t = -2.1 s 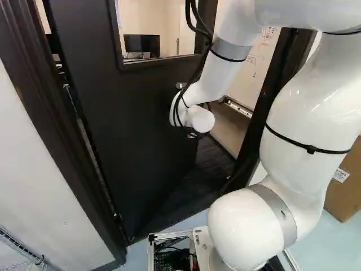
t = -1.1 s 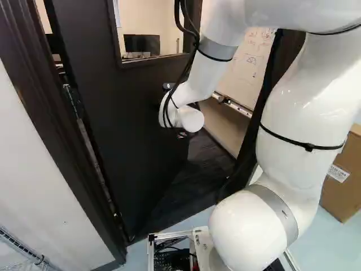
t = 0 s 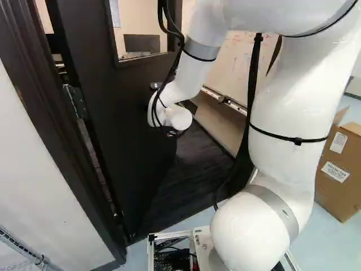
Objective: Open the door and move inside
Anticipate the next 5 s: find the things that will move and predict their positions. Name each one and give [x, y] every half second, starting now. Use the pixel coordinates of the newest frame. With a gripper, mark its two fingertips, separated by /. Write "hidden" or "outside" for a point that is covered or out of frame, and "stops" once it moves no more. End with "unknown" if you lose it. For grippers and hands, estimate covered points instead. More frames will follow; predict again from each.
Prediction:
dark door with window: [129, 91] [125, 90] [122, 90] [118, 90] [114, 90] [110, 90] [105, 90] [99, 91] [93, 92] [90, 92] [91, 92]
robot's right gripper: [149, 105]/[171, 105] [144, 105]/[166, 105] [139, 105]/[161, 104] [133, 105]/[155, 103] [128, 104]/[150, 102] [123, 103]/[145, 100] [117, 102]/[139, 99] [111, 101]/[133, 97] [107, 101]/[129, 96] [107, 101]/[129, 96] [113, 100]/[135, 96]

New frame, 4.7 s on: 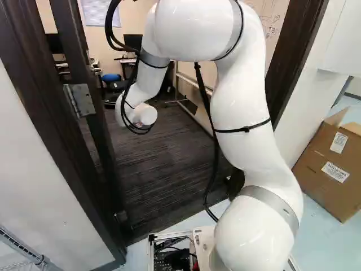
robot's right gripper: [108, 101]/[130, 96] [117, 100]/[139, 96] [120, 100]/[142, 96] [130, 100]/[151, 96] [145, 101]/[166, 98] [163, 107]/[186, 104] [177, 114]/[200, 112] [184, 120]/[208, 119] [187, 123]/[211, 122] stops

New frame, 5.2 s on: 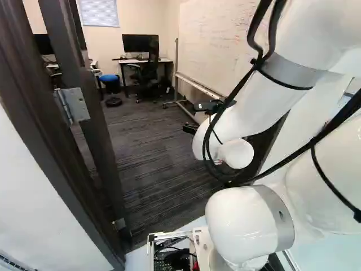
dark door with window: [87, 95] [77, 101] [62, 110] [53, 118] [54, 124] [56, 130] [54, 136] [49, 142] [44, 149] [35, 158] [25, 171]

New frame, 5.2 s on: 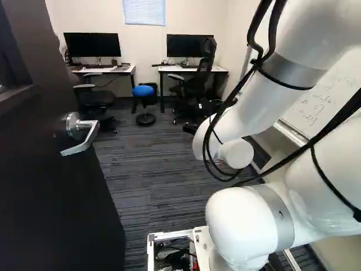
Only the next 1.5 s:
dark door with window: [20, 178] [14, 198] [9, 220] [6, 230]

